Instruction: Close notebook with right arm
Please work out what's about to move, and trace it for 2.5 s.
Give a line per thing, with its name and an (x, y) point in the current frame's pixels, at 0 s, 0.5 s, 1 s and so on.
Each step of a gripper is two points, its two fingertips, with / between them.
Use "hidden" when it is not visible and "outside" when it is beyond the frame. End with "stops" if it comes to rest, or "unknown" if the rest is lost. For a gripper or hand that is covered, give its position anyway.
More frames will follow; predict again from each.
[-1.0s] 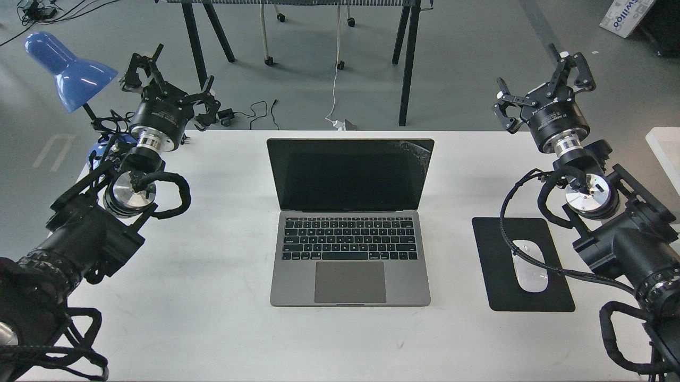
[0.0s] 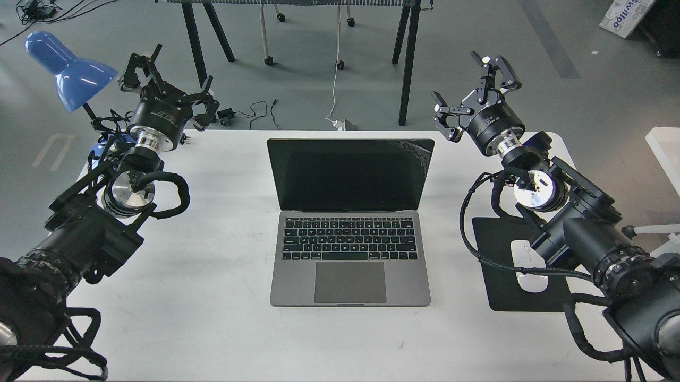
gray laptop: (350, 222) (350, 233) (350, 249) (350, 258) stops
robot's right gripper: (473, 56)/(437, 92) (443, 105)/(415, 145) (404, 165)/(395, 207) (390, 214)/(396, 251) (393, 213)/(400, 249) (490, 54)/(462, 99)

